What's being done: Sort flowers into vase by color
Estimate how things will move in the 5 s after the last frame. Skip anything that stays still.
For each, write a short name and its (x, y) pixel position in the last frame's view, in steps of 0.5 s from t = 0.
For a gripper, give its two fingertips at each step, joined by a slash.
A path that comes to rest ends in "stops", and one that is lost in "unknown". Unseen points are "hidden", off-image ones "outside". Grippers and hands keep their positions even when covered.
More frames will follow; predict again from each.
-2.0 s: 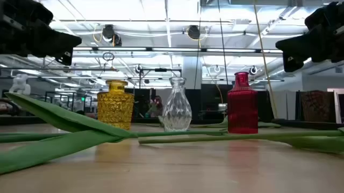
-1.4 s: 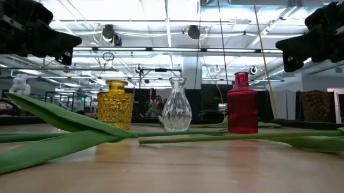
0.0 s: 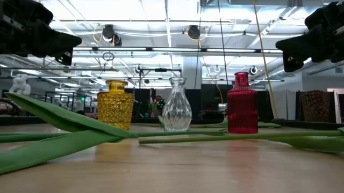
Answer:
robot's left gripper: (80, 42)/(80, 41) (80, 42)/(80, 41) (80, 42)/(80, 41) (80, 42)/(80, 41) (80, 42)/(80, 41) (80, 42)/(80, 42) (82, 42)/(82, 42) (85, 27)/(85, 27) (86, 27)/(86, 27) (89, 21)/(89, 21) outside
robot's right gripper: (276, 46)/(276, 46) (276, 46)/(276, 46) (276, 46)/(276, 46) (276, 46)/(276, 46) (276, 46)/(276, 46) (276, 46)/(276, 46) (276, 19)/(276, 19) outside outside (226, 18)/(226, 18) (225, 34)/(225, 34)

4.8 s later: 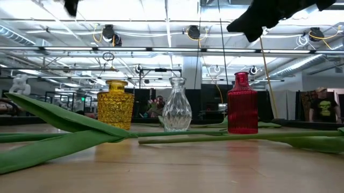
robot's left gripper: outside outside (147, 27)/(147, 27) (155, 32)/(155, 32) (144, 60)/(144, 60) (126, 77)/(127, 77) (114, 88)/(118, 88) (112, 99)/(116, 99) (111, 106)/(116, 106) (110, 110)/(115, 109) (108, 115)/(113, 114)
robot's right gripper: (226, 30)/(226, 30) (225, 33)/(225, 33) (225, 34)/(225, 34) (228, 52)/(228, 52) (226, 57)/(226, 57) (222, 58)/(222, 58) (222, 59)/(222, 59) (221, 59)/(221, 59) (221, 59)/(221, 59) (224, 63)/(224, 63) (225, 64)/(225, 64)

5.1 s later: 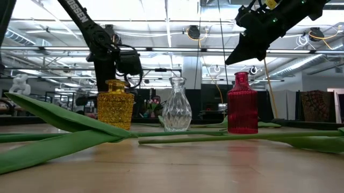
red tulip with green stem: (123, 123) (123, 123) (123, 123) (123, 123) (123, 123) (123, 123) (123, 123) (123, 123) (123, 123) (123, 123) (121, 101)
robot's left gripper: (109, 116)/(114, 116) (112, 118)/(117, 117) (112, 117)/(117, 116) (113, 117)/(113, 117) (120, 110)/(120, 110) (113, 110)/(116, 110) (124, 105)/(125, 107) (120, 108)/(119, 111) (122, 117)/(119, 122) (120, 121)/(120, 121) (120, 107)/(120, 107)
robot's right gripper: (225, 64)/(225, 64) (230, 69)/(230, 69) (232, 72)/(232, 72) stops

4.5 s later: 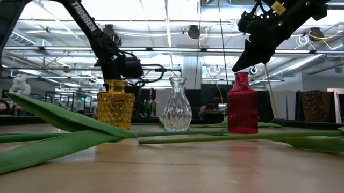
red tulip with green stem: (123, 123) (121, 101) (119, 79) (126, 62) (131, 58) (142, 89) (151, 118) (153, 124) (153, 124) (153, 124) (152, 119)
robot's left gripper: (120, 121)/(120, 121) (120, 107)/(120, 107) (117, 86)/(117, 86) (133, 57)/(133, 57) (135, 53)/(135, 53) (138, 52)/(138, 52) (152, 61)/(151, 61) (146, 85)/(145, 85) (135, 107)/(131, 107) (139, 117)/(134, 118) (138, 123)/(137, 124)
robot's right gripper: (232, 71)/(232, 71) (232, 71)/(232, 71) (225, 64)/(225, 64) (200, 44)/(201, 48) (180, 52)/(182, 56) (175, 53)/(176, 55) (179, 60)/(180, 62) (196, 80)/(197, 81) stops

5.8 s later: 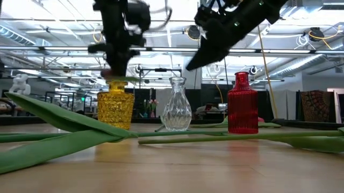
red tulip with green stem: (146, 79) (154, 58) (157, 49) (157, 49) (160, 50) (172, 39) (213, 15) (242, 6) (236, 3) (225, 3) (227, 3)
robot's left gripper: (122, 75)/(121, 75) (125, 54)/(125, 54) (127, 50)/(127, 51) (127, 50)/(127, 50) (132, 37)/(128, 42) (122, 11)/(120, 17) outside outside outside outside outside
robot's right gripper: (185, 68)/(187, 69) (163, 30)/(168, 32) (145, 54)/(151, 53) (149, 55)/(150, 55) (151, 59)/(151, 59) (164, 47)/(164, 47) (200, 21)/(200, 21) outside outside outside outside

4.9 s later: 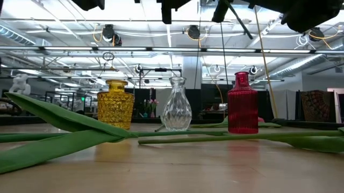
red tulip with green stem: (227, 3) (226, 3) (226, 3) (226, 4) (223, 5) (218, 4) (214, 3) (208, 2) (204, 2) stops
robot's right gripper: outside outside outside outside outside outside outside/(208, 6) outside/(198, 17) (198, 13)/(198, 14) stops

